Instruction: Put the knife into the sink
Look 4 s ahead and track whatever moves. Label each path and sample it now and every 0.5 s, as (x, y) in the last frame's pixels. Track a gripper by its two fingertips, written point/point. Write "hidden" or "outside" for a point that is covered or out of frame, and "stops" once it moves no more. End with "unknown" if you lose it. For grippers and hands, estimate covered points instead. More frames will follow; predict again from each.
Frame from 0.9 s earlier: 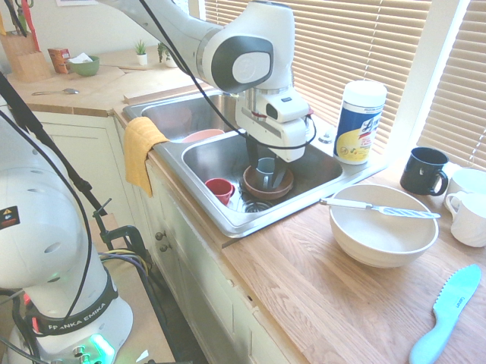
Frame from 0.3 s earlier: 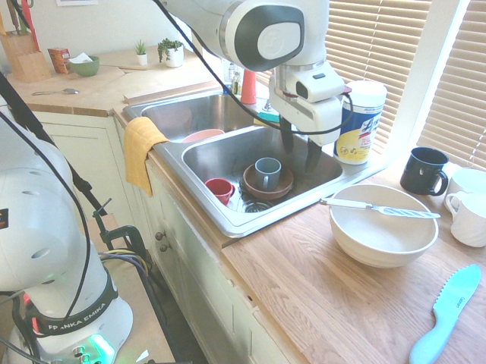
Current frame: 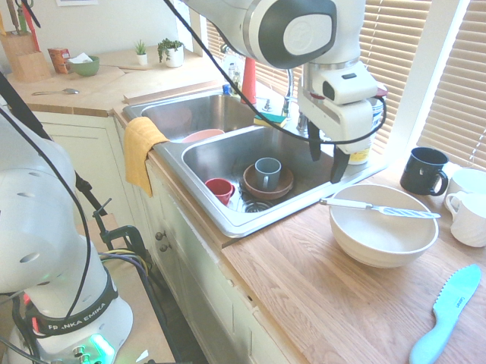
knife with white handle and blue patterned blade: (380, 209) (380, 209) (380, 209) (380, 209) (376, 207) (331, 169) (289, 145) (277, 177) (268, 200)
robot gripper with black fingers: (315, 161)/(334, 183) (348, 196)/(363, 224) (344, 198)/(357, 221) (344, 202)/(350, 219) (345, 207)/(349, 218) (307, 172)/(311, 180) (272, 150)/(277, 156) (263, 182)/(267, 188) (256, 206)/(260, 212)

